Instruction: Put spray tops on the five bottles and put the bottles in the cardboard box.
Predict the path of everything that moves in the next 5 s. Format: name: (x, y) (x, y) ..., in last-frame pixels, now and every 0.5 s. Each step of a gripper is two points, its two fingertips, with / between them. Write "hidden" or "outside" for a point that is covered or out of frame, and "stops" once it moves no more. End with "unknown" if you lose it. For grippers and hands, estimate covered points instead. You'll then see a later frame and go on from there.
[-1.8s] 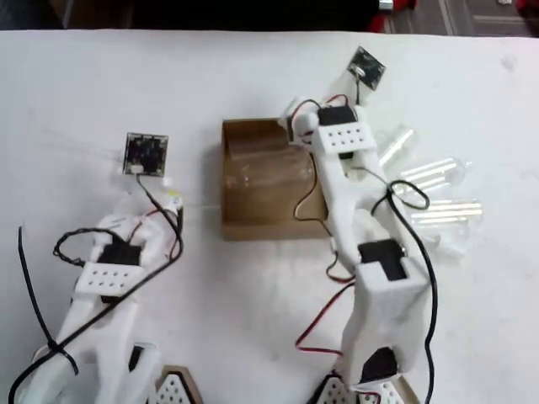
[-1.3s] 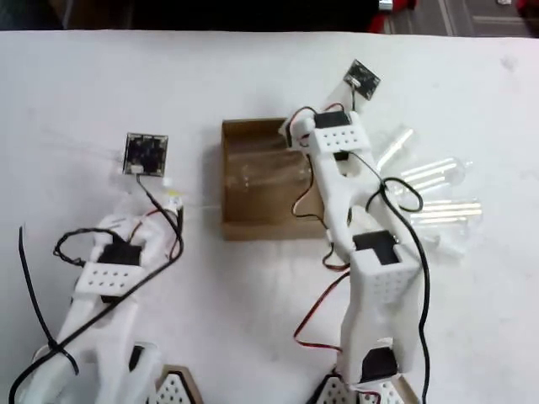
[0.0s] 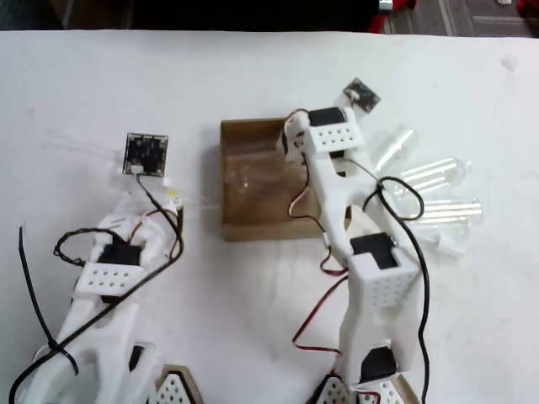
brown cardboard box: (282, 178) (282, 178) (280, 179) (279, 179) (275, 179) (270, 179) (269, 179) (269, 179) (270, 179) (274, 178) (277, 178)
clear plastic bottle: (270, 151) (271, 148) (268, 151) (266, 154) (259, 153) (245, 150) (219, 151) (219, 151) (220, 150) (223, 147) (227, 144)
clear plastic bottle: (269, 173) (269, 172) (267, 176) (266, 179) (262, 181) (256, 181) (251, 180) (251, 180) (253, 180) (257, 178) (262, 177)
right gripper: (296, 148)/(314, 166) (302, 141)/(319, 160) (300, 142)/(318, 161) (299, 144)/(317, 163) (295, 140)/(314, 158) (281, 135)/(301, 149) (249, 134)/(274, 142) (296, 132)/(323, 135) (324, 136)/(352, 135) (324, 149)/(351, 147) (324, 162)/(349, 159)

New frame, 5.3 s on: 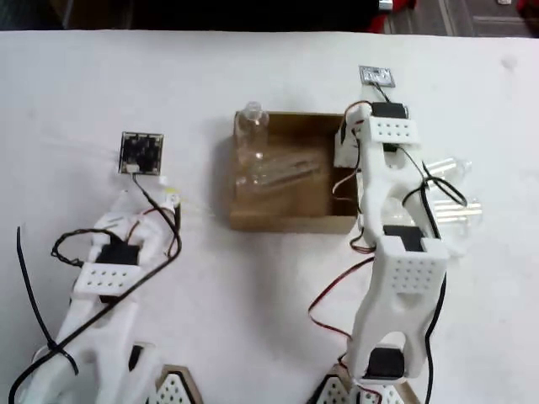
left gripper: (147, 192)/(161, 195) (147, 192)/(161, 195) (147, 192)/(161, 195) (147, 192)/(161, 195) (147, 192)/(161, 195) (148, 193)/(162, 196) (130, 189)/(144, 191) (115, 186)/(130, 186) stops
right gripper: (344, 164)/(366, 164) (343, 168)/(367, 166) (338, 163)/(366, 159) (319, 147)/(346, 137) (259, 182)/(272, 158) (250, 195)/(256, 167) (253, 190)/(258, 160) (258, 184)/(263, 152) (260, 191)/(261, 156) (263, 192)/(261, 160) (264, 184)/(263, 160)

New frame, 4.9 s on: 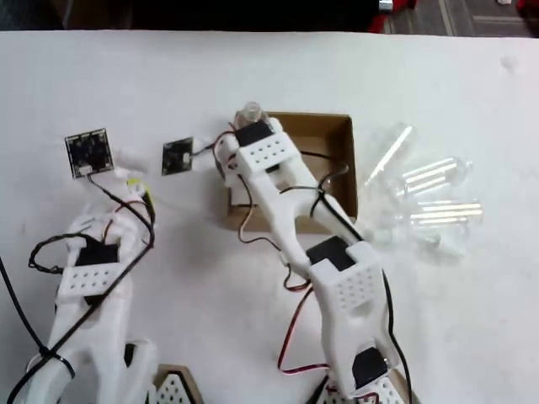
clear plastic bottle: (282, 173) (291, 157) hidden hidden hidden (309, 127) (298, 126) stops
right gripper: (264, 188)/(263, 163) (262, 170)/(262, 146) (275, 136)/(288, 119) (287, 108)/(310, 98) (294, 101)/(315, 95) (290, 96)/(311, 92) (275, 95)/(295, 90) (274, 100)/(292, 96) (275, 100)/(293, 97) (283, 102)/(317, 96) (282, 84)/(323, 77)

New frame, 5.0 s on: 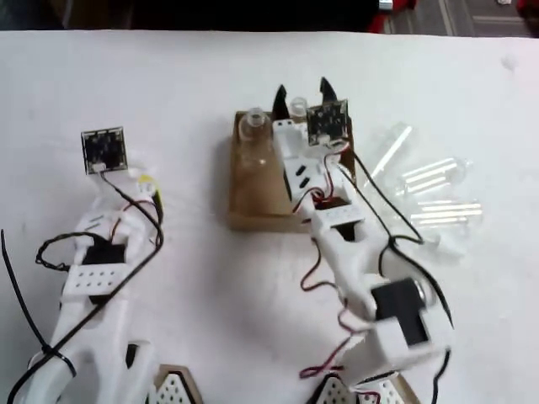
clear plastic bottle: (254, 139) (254, 139) (254, 139) (252, 130) stops
right gripper: (282, 84)/(323, 77) (285, 144)/(303, 143) (271, 164)/(287, 162) (264, 161)/(279, 158) (278, 160)/(293, 157) (446, 164)/(461, 169) (433, 189)/(450, 183) (426, 212)/(433, 188) (421, 226)/(424, 194) (419, 224)/(422, 197) (422, 213)/(428, 188)

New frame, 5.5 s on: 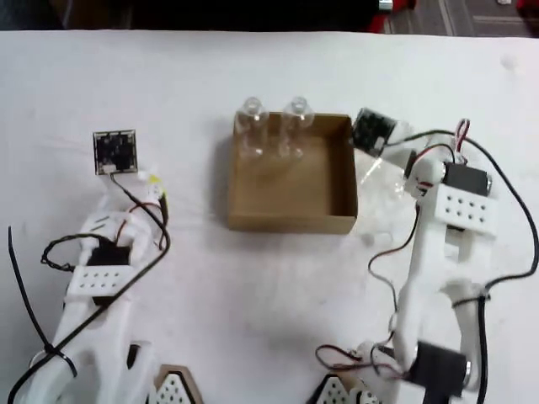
clear plastic bottle: hidden hidden (357, 112) (349, 115) (341, 120) (336, 126) (336, 132) (334, 140) (329, 156) (324, 172) (328, 175)
right gripper: (424, 201)/(435, 178) (394, 141)/(411, 133) (364, 82)/(387, 87) (355, 85)/(378, 90) (344, 88)/(366, 91) (331, 91)/(352, 91) (329, 95)/(349, 95) (328, 94)/(346, 94) (325, 94)/(340, 94) stops

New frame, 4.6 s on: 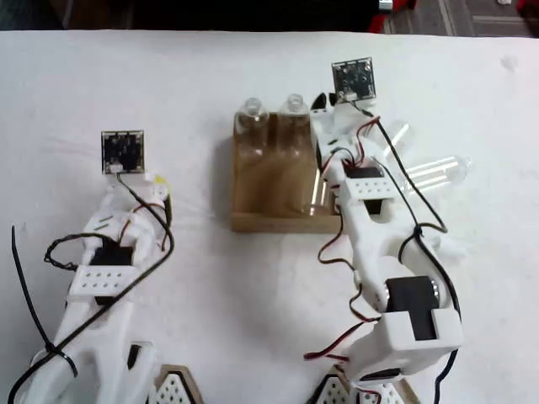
clear plastic bottle: (323, 175) (330, 175) (337, 175) (337, 175) (337, 175) (337, 174) (338, 173) (338, 171) (339, 170) stops
right gripper: (323, 93)/(333, 93) (328, 95)/(338, 95) (333, 97)/(343, 97) (334, 125)/(345, 125) (331, 134)/(344, 132) (327, 133)/(342, 131) (324, 135)/(341, 133) (321, 138)/(339, 135) (323, 137)/(342, 134) (329, 134)/(348, 132) (335, 130)/(354, 130)

